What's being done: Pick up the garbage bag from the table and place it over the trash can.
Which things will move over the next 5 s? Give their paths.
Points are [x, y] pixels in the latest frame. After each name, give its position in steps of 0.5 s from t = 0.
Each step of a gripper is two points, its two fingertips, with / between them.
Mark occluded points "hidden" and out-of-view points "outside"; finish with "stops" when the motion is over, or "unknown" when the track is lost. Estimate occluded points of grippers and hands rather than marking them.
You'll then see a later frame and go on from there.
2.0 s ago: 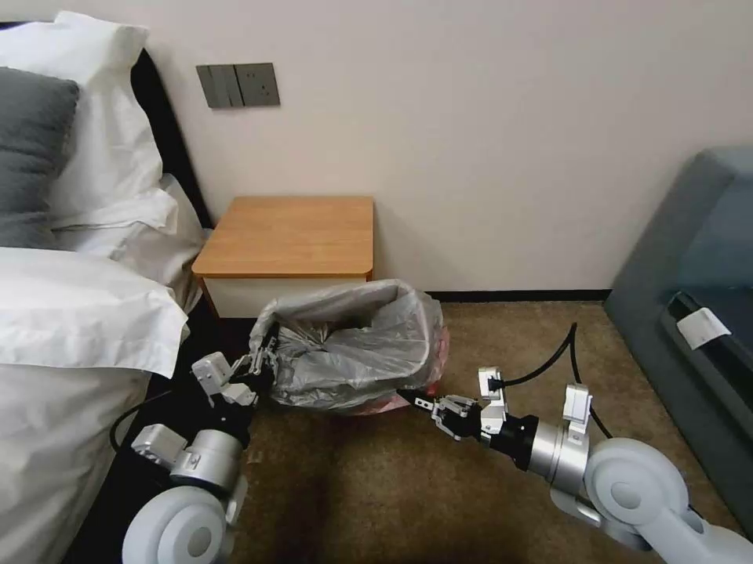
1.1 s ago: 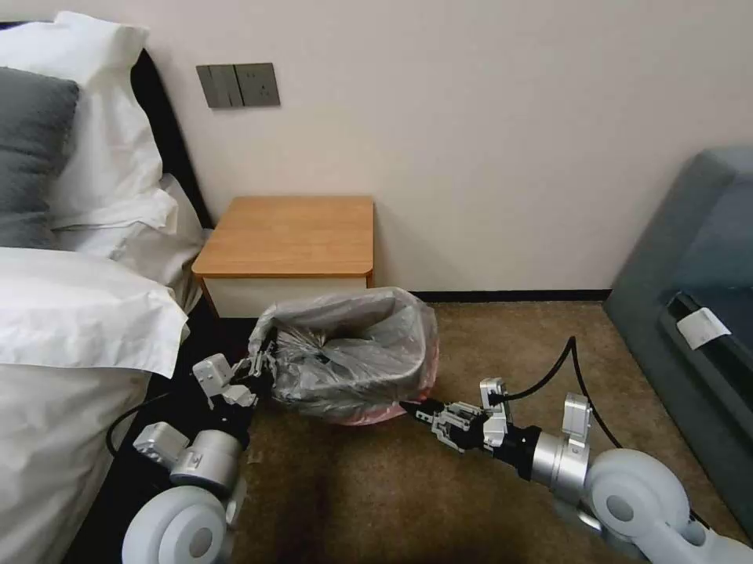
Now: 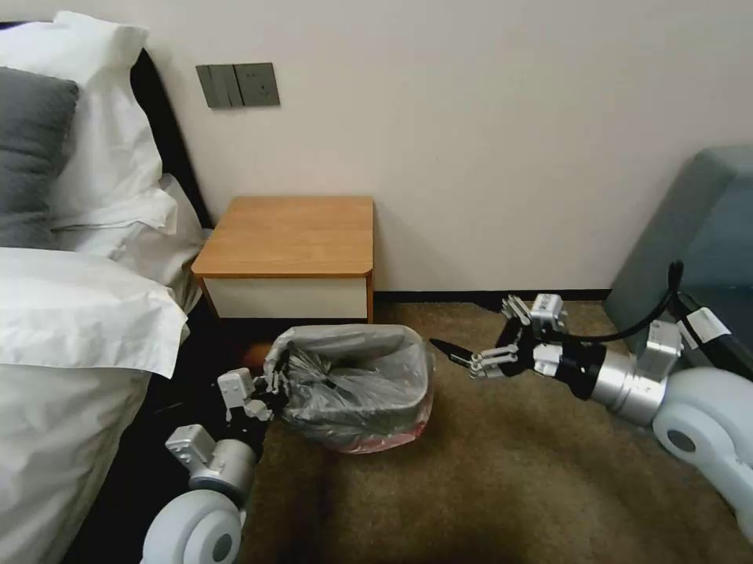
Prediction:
gray plastic garbage bag: [352, 387] [365, 390] [368, 390] [372, 390] [379, 395] [384, 397] [386, 397] [387, 396] [390, 398] [382, 403] [373, 414]
rectangular trash can: [351, 387] [364, 389] [367, 389] [371, 390] [378, 394] [382, 396] [384, 395] [386, 395] [389, 397] [381, 403] [372, 414]
robot's left gripper: [282, 352]/[285, 351] [295, 350]/[299, 350] [297, 347]/[302, 346] [303, 345]/[307, 345] [311, 342]/[316, 343] [318, 342]/[323, 342] [321, 340]/[326, 340] [322, 339]/[327, 339] [322, 342]/[327, 343] [314, 354]/[318, 354] [303, 375]/[307, 375]
robot's right gripper: [466, 298]/[437, 342] [415, 317]/[394, 372] [361, 343]/[355, 370] [350, 372]/[350, 373] [353, 382]/[353, 382] [355, 383]/[355, 384] [361, 378]/[361, 378] [369, 377]/[369, 378] [367, 373]/[367, 374] [365, 371]/[365, 371] [393, 341]/[392, 341]

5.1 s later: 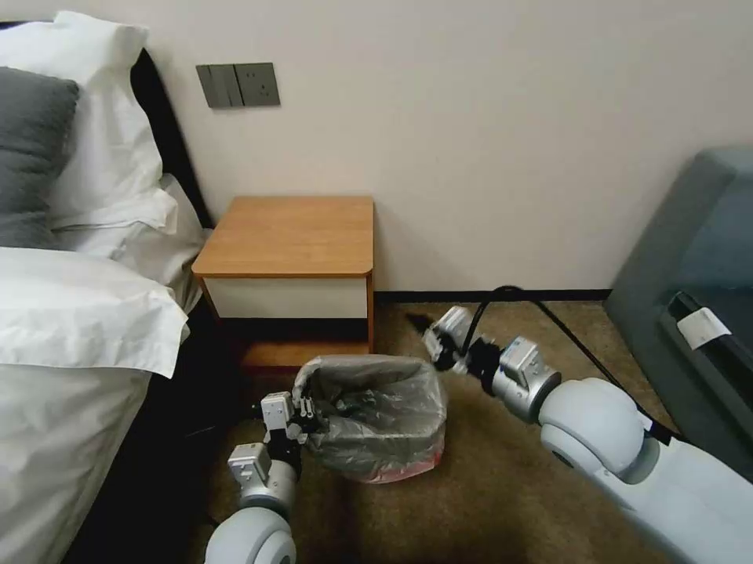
gray plastic garbage bag: [372, 416] [378, 426] [384, 436] [399, 458] [389, 461] [388, 462] [387, 459] [383, 450] stops
rectangular trash can: [371, 416] [376, 426] [382, 436] [398, 457] [388, 459] [387, 461] [386, 458] [382, 452] stops
robot's left gripper: [304, 378]/[308, 377] [305, 389]/[308, 388] [307, 395]/[311, 394] [329, 415]/[333, 414] [319, 421]/[323, 420] [319, 424]/[323, 423] [320, 426]/[324, 425] [309, 427]/[332, 424] [286, 418]/[335, 414] [247, 384]/[303, 382] [157, 395]/[229, 393]
robot's right gripper: [404, 323]/[404, 323] [483, 311]/[466, 318] [533, 343]/[480, 354] [544, 352]/[483, 363] [549, 366]/[488, 375] [547, 367]/[487, 376] [547, 369]/[487, 377] [546, 368]/[486, 376] [544, 370]/[485, 378] [548, 383]/[489, 388] [572, 406]/[509, 406]

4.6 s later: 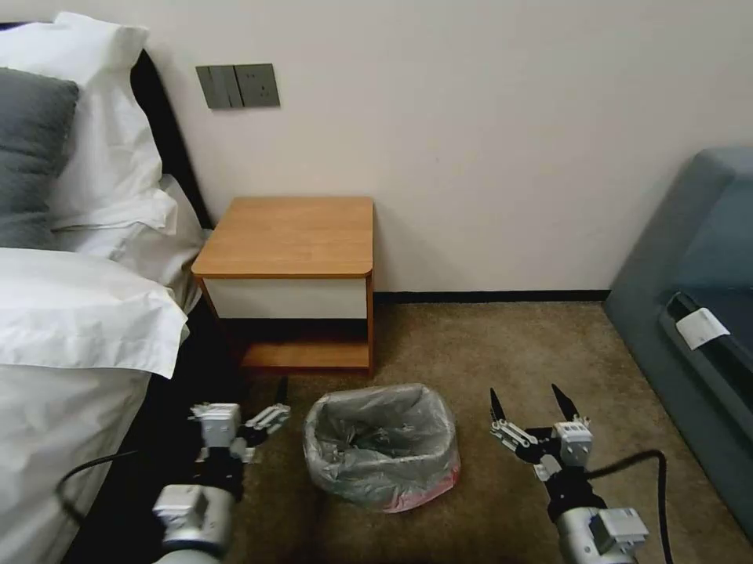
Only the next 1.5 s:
robot's left gripper: [232, 378]/[291, 377] [154, 403]/[228, 401] [156, 420]/[230, 418] [157, 420]/[230, 418]
robot's right gripper: [551, 387]/[491, 391] [578, 408]/[514, 408] [583, 412]/[518, 411] [583, 412]/[518, 411]

